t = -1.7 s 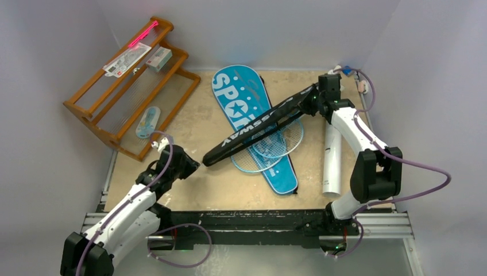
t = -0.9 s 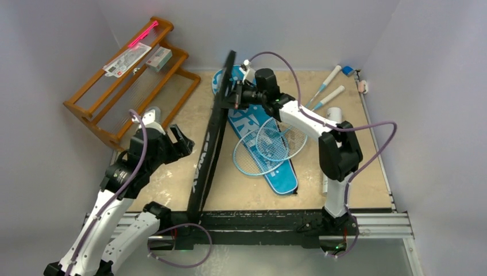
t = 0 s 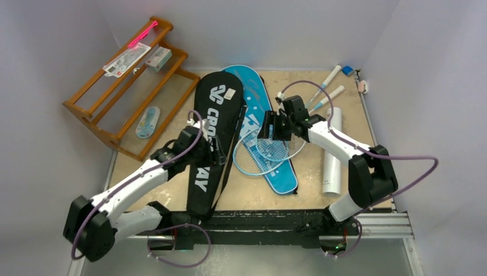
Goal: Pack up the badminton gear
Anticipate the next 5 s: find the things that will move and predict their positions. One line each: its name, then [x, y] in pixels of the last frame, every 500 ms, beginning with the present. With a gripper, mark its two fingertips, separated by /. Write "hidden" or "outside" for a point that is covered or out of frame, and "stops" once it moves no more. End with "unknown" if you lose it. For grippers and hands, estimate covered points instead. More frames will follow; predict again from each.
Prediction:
black racket bag: [214, 135] [214, 135] [206, 134] [200, 133] [200, 133] [200, 133] [200, 133] [202, 134] [204, 135] stops
blue racket bag: [253, 124] [253, 124] [253, 124] [252, 124] [251, 124] [251, 124] [250, 125] [253, 129] [256, 134] [261, 138] [266, 142]
blue and white badminton racket: [298, 116] [298, 116] [298, 116] [297, 116] [297, 115] [296, 114] [294, 112] [292, 110] [290, 107] [289, 105] [288, 103]
blue and white badminton racket: [285, 131] [285, 131] [285, 131] [285, 131] [285, 130] [284, 130] [287, 127] [286, 125] [283, 124] stops
robot's left gripper: [213, 161]/[226, 159] [223, 157]/[236, 155] [204, 152]/[215, 145] [196, 151]/[207, 144] [226, 165]/[235, 161] [229, 173]/[238, 169] [237, 162]/[244, 159] [240, 147]/[247, 145] [224, 159]/[233, 155] [220, 172]/[227, 167] [220, 146]/[228, 140]
robot's right gripper: [258, 137]/[272, 138] [281, 151]/[295, 152] [288, 159]/[302, 162] [286, 163]/[300, 166] [285, 169]/[289, 169] [282, 170]/[282, 170] [279, 170]/[279, 170] [266, 174]/[266, 174] [272, 172]/[272, 172] [278, 176]/[278, 176] [284, 162]/[284, 162]

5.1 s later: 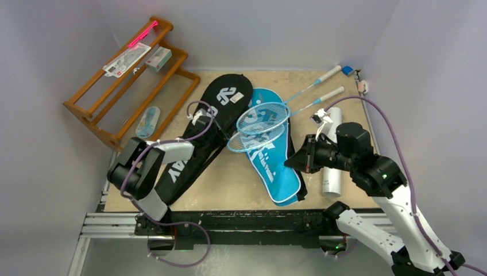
blue racket bag: [266, 144] [297, 174] [310, 183] [271, 135] [230, 125] [208, 147] [209, 147] [209, 148] [207, 147] [208, 138] [210, 124]
robot's left gripper: [221, 142]/[228, 137] [224, 126]/[232, 121] [216, 119]/[226, 115] [204, 136]/[214, 132] [164, 146]/[176, 135] [170, 156]/[184, 146] [200, 160]/[213, 157] [212, 157]/[226, 159] [215, 156]/[228, 159] [221, 147]/[221, 147] [216, 119]/[217, 119]
robot's right gripper: [286, 162]/[286, 162] [309, 157]/[309, 157] [326, 137]/[326, 137] [268, 63]/[268, 63] [231, 100]/[231, 100] [211, 177]/[221, 163] [255, 142]/[270, 143] [276, 123]/[289, 128] [276, 119]/[288, 125] [278, 110]/[290, 117] [294, 93]/[304, 101]

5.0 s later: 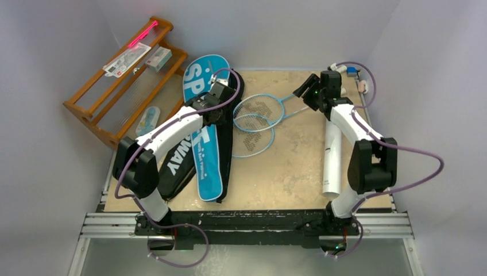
blue racket bag: [210, 124] [206, 127] [208, 127] [209, 127] [209, 126] [207, 126] [206, 126] [203, 126] [199, 124] stops
blue and white badminton racket: [287, 99] [287, 99] [286, 98] [287, 99] [292, 90] [296, 76] [281, 88] [259, 111] [246, 156] [258, 159] [248, 157]
robot's left gripper: [216, 119]/[217, 119] [211, 122]/[212, 122] [211, 121]/[212, 121] [211, 120]/[212, 120] [210, 120]/[210, 120] [205, 118]/[206, 118] [201, 116]/[201, 116] [197, 115]/[198, 115] [188, 113]/[189, 113] stops
robot's right gripper: [294, 93]/[304, 101] [297, 93]/[305, 101] [293, 87]/[299, 95] [296, 91]/[296, 91] [305, 77]/[305, 77] [313, 56]/[313, 56] [274, 76]/[274, 76] [260, 112]/[260, 112] [249, 154]/[249, 154] [252, 162]/[252, 162] [233, 157]/[231, 153]

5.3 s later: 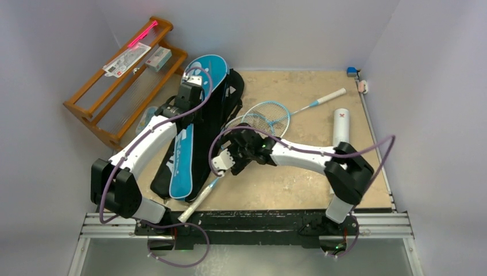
blue racket bag: [201, 124] [201, 124] [201, 124] [201, 124] [201, 124] [201, 125] [205, 127] [210, 128] [217, 130] [224, 130] [226, 129]
blue and white badminton racket: [240, 156] [240, 156] [240, 156] [240, 156] [242, 152] [247, 149] [240, 160] [232, 170] [231, 157] [232, 144] [234, 138]
robot's left gripper: [194, 115]/[195, 115] [194, 116]/[195, 116] [195, 117]/[196, 117] [196, 117]/[196, 117] [197, 118]/[197, 118] [199, 119]/[199, 119] [203, 120]/[204, 120] [213, 121]/[214, 121] [222, 125]/[223, 125] [229, 129]/[230, 130] [230, 130]/[231, 131]
robot's right gripper: [235, 157]/[225, 138] [228, 149]/[243, 132] [242, 161]/[255, 166] [229, 159]/[238, 166] [231, 160]/[231, 160] [240, 159]/[240, 159] [236, 171]/[236, 171] [229, 176]/[229, 176] [231, 154]/[231, 154] [231, 137]/[231, 137] [232, 132]/[232, 132]

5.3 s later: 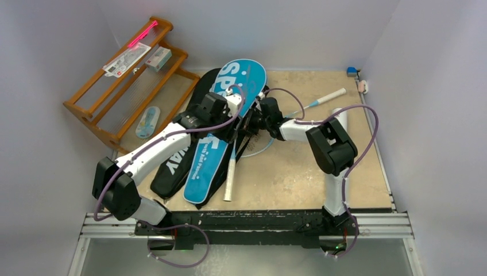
blue racket bag: [228, 127] [229, 128] [231, 129] [233, 130] [242, 129] [237, 124] [227, 125] [223, 125] stops
blue and white badminton racket: [236, 134] [236, 134] [236, 135] [236, 135] [242, 133] [237, 130] [226, 128] [220, 126] stops
blue and white badminton racket: [279, 121] [279, 121] [279, 121] [279, 121] [279, 121] [279, 121] [279, 121] [279, 121] [279, 121] [279, 121] [286, 111]
robot's left gripper: [226, 130]/[236, 136] [220, 134]/[234, 143] [221, 142]/[222, 143] [236, 142]/[237, 142] [243, 144]/[244, 144] [241, 135]/[242, 136] [217, 130]/[218, 130] [204, 126]/[205, 127] stops
robot's right gripper: [233, 129]/[233, 129] [232, 129]/[232, 129] [233, 130]/[233, 130] [234, 129]/[234, 129] [236, 128]/[236, 128] [227, 122]/[227, 122] [218, 119]/[228, 126] [242, 111]/[253, 117] [288, 110]/[296, 119] [295, 109]/[302, 117] [299, 109]/[299, 109]

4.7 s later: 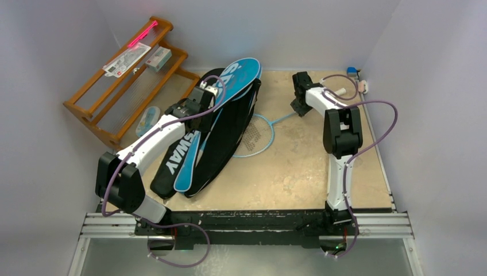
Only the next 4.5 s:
blue and white badminton racket: [279, 121] [291, 102] [303, 82] [291, 77] [271, 113] [251, 151] [243, 167] stops
robot's right gripper: [297, 111]/[301, 115] [303, 95]/[303, 95] [315, 64]/[315, 64] [291, 71]/[291, 71] [257, 119]/[257, 119] [240, 159]/[240, 159] [240, 174]/[240, 174] [233, 173]/[233, 173] [239, 171]/[226, 154] [224, 165]/[234, 143]

